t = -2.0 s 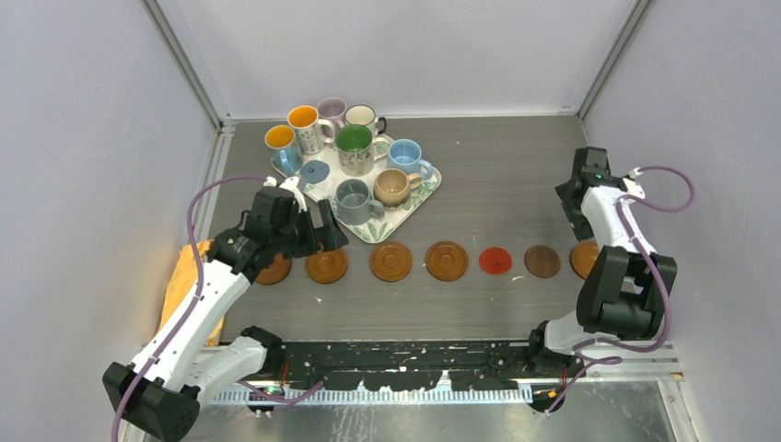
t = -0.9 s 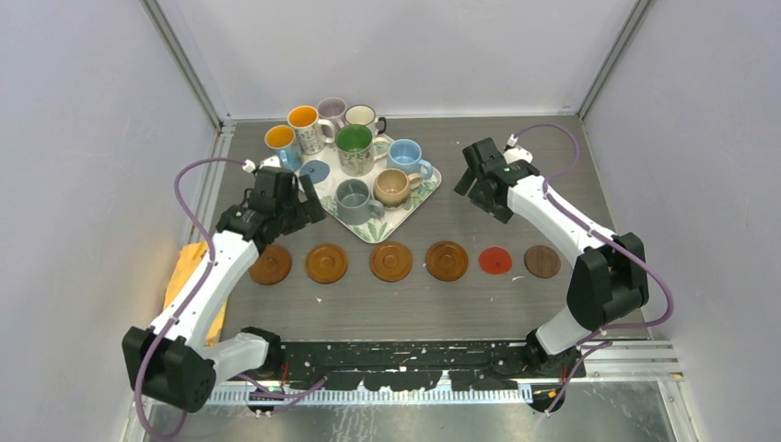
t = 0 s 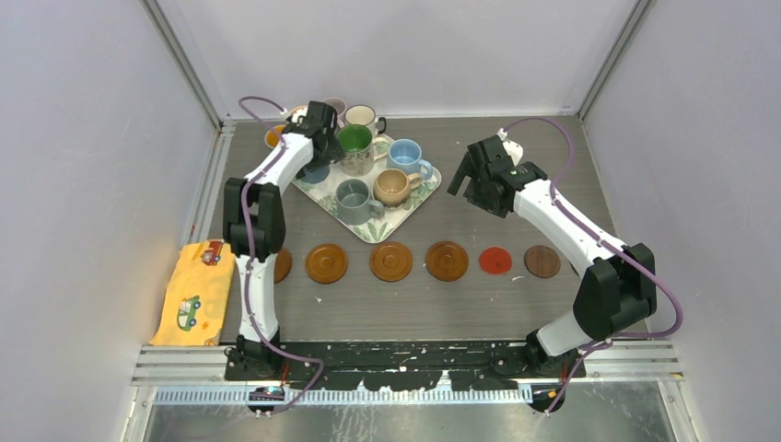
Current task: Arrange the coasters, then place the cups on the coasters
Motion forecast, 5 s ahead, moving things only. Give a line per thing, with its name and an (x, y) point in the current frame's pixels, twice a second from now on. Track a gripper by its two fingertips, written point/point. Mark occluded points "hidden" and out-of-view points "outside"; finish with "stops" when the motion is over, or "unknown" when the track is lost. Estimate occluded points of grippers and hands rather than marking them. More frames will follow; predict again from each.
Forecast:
robot's right gripper: (455, 193)/(488, 208) (448, 192)/(480, 207) (444, 191)/(476, 206) (441, 193)/(473, 207) stops

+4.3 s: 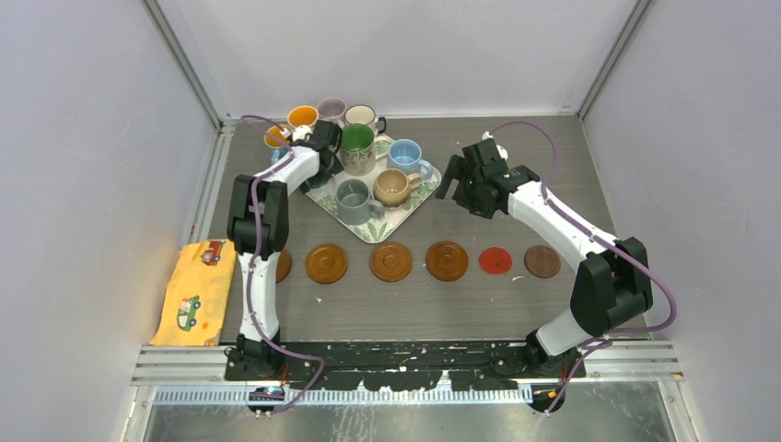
robot's left gripper: (307, 189)/(330, 175) (301, 185)/(327, 170) (304, 183)/(328, 169) (303, 185)/(327, 169) (302, 186)/(323, 169) (306, 184)/(325, 171) (307, 191)/(326, 181) (302, 168)/(325, 159) (296, 172)/(319, 164) (294, 178)/(315, 167) (291, 185)/(312, 174)

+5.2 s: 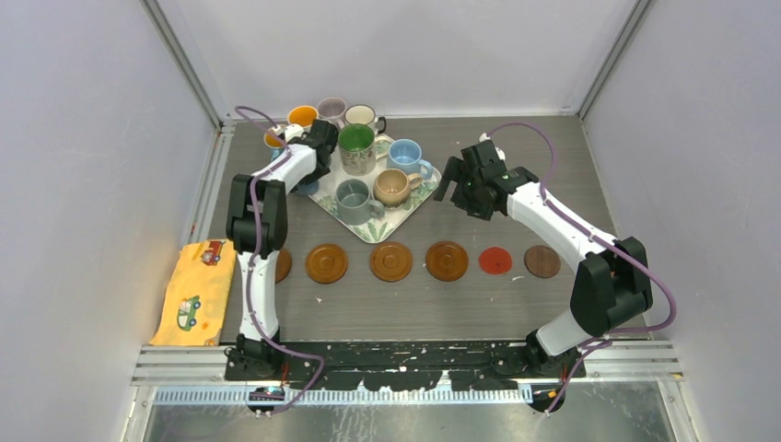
blue round coaster: (305, 183) (302, 192) (304, 202) (305, 206) (307, 206) (308, 206) (308, 207) (308, 209) (306, 210) (301, 214) (305, 221)
robot's left gripper: (289, 189)/(311, 177) (284, 204)/(306, 191) (285, 205)/(304, 191) (281, 217)/(295, 207) (283, 219)/(309, 202) (291, 217)/(317, 198) (297, 215)/(321, 194) (294, 204)/(321, 186) (295, 212)/(321, 197) (302, 205)/(309, 201) (304, 212)/(305, 212)

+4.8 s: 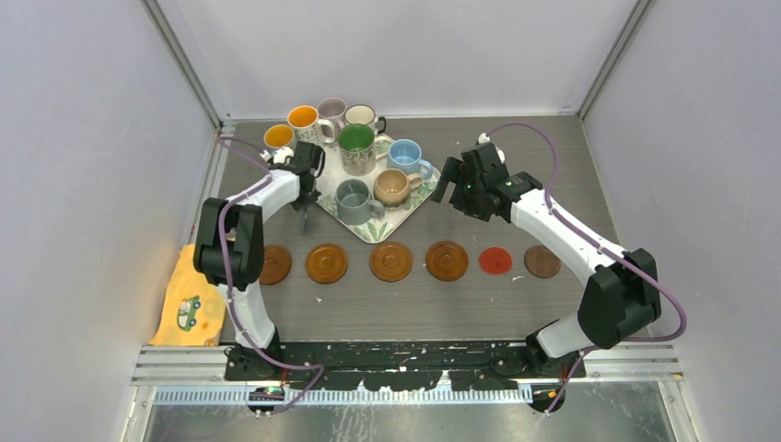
yellow printed cloth: (195, 292) (195, 292) (197, 288) (200, 279) (204, 271) (207, 263) (210, 255) (213, 247) (217, 239) (220, 230) (223, 222)
robot's left gripper: (302, 207)/(305, 205) (302, 217)/(303, 216) (290, 218)/(291, 217) (229, 245)/(229, 244) (218, 254)/(219, 253) (209, 256)/(210, 255) (205, 270)/(206, 270) (216, 243)/(217, 243) (236, 189)/(237, 189) (241, 169)/(241, 168) (222, 186)/(223, 185)
robot's right gripper: (432, 198)/(464, 211) (434, 200)/(466, 213) (431, 202)/(464, 214) (419, 219)/(453, 227) (418, 219)/(452, 227) (417, 217)/(451, 225) (416, 218)/(450, 226) (417, 218)/(451, 225) stops

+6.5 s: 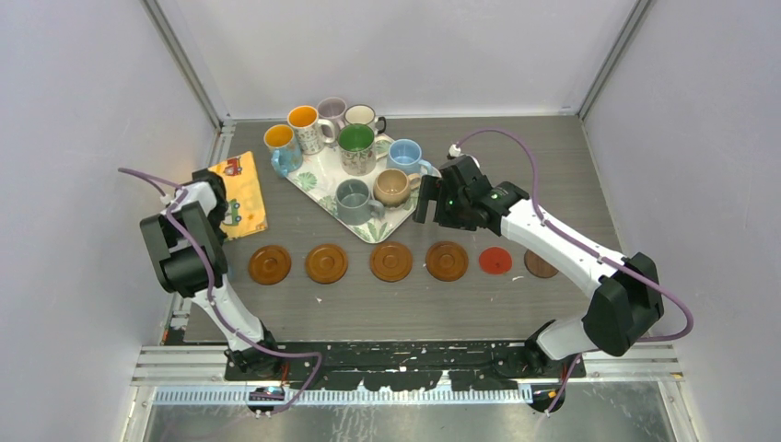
robot's left gripper: (202, 264)/(204, 263) (201, 265)/(204, 263) (199, 260)/(204, 257) (201, 259)/(209, 253) (203, 249)/(213, 242) (201, 238)/(214, 228) (203, 269)/(220, 250) (206, 281)/(223, 261) (202, 280)/(221, 262) (201, 276)/(220, 257) (198, 286)/(218, 263)

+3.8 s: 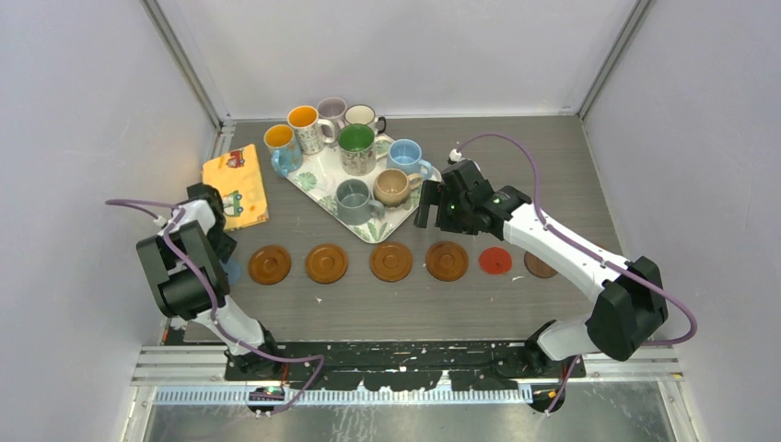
robot's left gripper: (204, 282)/(222, 263) (201, 277)/(219, 258) (196, 274)/(215, 251) (202, 301)/(221, 277) (206, 310)/(224, 284) (208, 315)/(226, 289) (205, 310)/(223, 284) (203, 307)/(222, 281) (202, 302)/(222, 272) (236, 256)/(269, 236) (298, 252)/(336, 249)

